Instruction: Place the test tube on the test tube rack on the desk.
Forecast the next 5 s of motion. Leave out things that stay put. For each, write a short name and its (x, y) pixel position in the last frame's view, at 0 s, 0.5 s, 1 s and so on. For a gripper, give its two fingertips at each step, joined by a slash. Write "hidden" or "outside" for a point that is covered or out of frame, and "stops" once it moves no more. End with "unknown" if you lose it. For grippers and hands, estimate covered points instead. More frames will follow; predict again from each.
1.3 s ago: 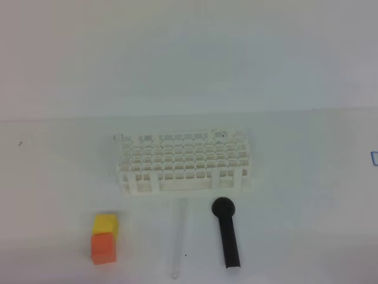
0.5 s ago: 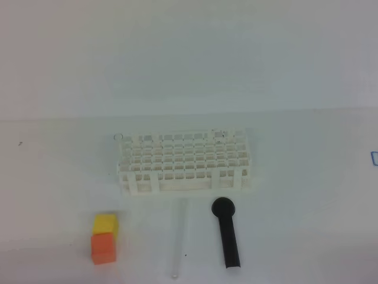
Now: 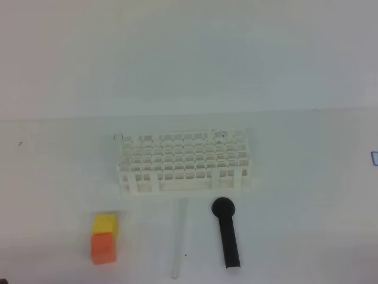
left gripper: outside outside outside outside outside (96, 194)/(99, 202) (81, 214)/(86, 221) (92, 215)/(99, 224) (104, 219)/(114, 231) (119, 232)/(135, 242) (135, 246)/(158, 253)

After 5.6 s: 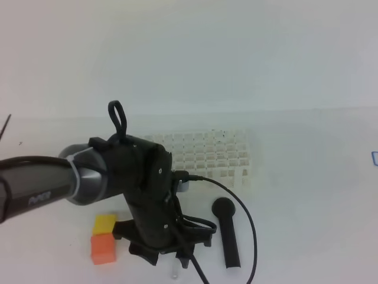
clear glass test tube: (180, 238) (179, 238) (179, 238) (179, 238) (179, 238) (179, 238) (179, 238) (180, 235) (188, 179) (213, 113) (188, 157)
left gripper: (154, 264)/(185, 267) (159, 264)/(182, 267) (165, 264)/(179, 267) (167, 264)/(179, 267) (167, 264)/(179, 267) (167, 264)/(179, 267) (167, 264)/(179, 267) (168, 262)/(180, 265) (173, 207)/(183, 216) (189, 151)/(201, 164) (175, 201)/(189, 214)

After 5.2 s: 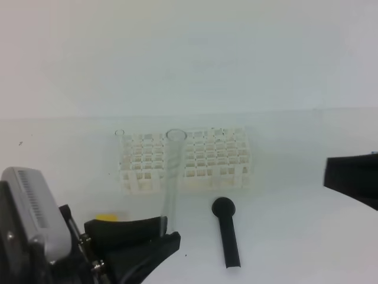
clear glass test tube: (172, 182) (226, 264) (227, 248) (225, 234) (223, 220) (220, 200) (237, 166) (275, 162) (312, 158) (350, 154) (308, 175)
left gripper: (165, 225)/(178, 240) (203, 274)/(214, 283) (207, 276)/(221, 283) (207, 264)/(221, 280) (207, 253)/(221, 277) (199, 240)/(216, 265) (181, 220)/(220, 264) (152, 205)/(181, 237) (124, 191)/(141, 209) (95, 177)/(102, 182) outside
right gripper: (327, 166)/(325, 177) (287, 173)/(289, 194) (281, 164)/(291, 226) (255, 164)/(261, 230) (229, 164)/(232, 234) (196, 173)/(197, 200) (219, 133)/(216, 159) (263, 127)/(258, 153) (308, 120)/(299, 147) (352, 114)/(340, 141) (301, 140)/(291, 163)

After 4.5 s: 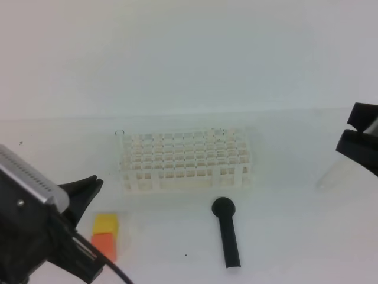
clear glass test tube: (350, 154) (308, 175) (269, 195) (261, 191) (268, 170) (233, 139) (163, 116) (147, 125) (143, 134) (137, 146) (136, 153)
right gripper: (352, 114)/(340, 141) (301, 140)/(291, 163) (251, 165)/(244, 184) (242, 163)/(236, 182) (254, 146)/(245, 161) (223, 117)/(212, 128) (156, 93)/(143, 100) (141, 104)/(129, 109) (137, 112)/(125, 118) (131, 120)/(119, 128) (131, 111)/(115, 123)

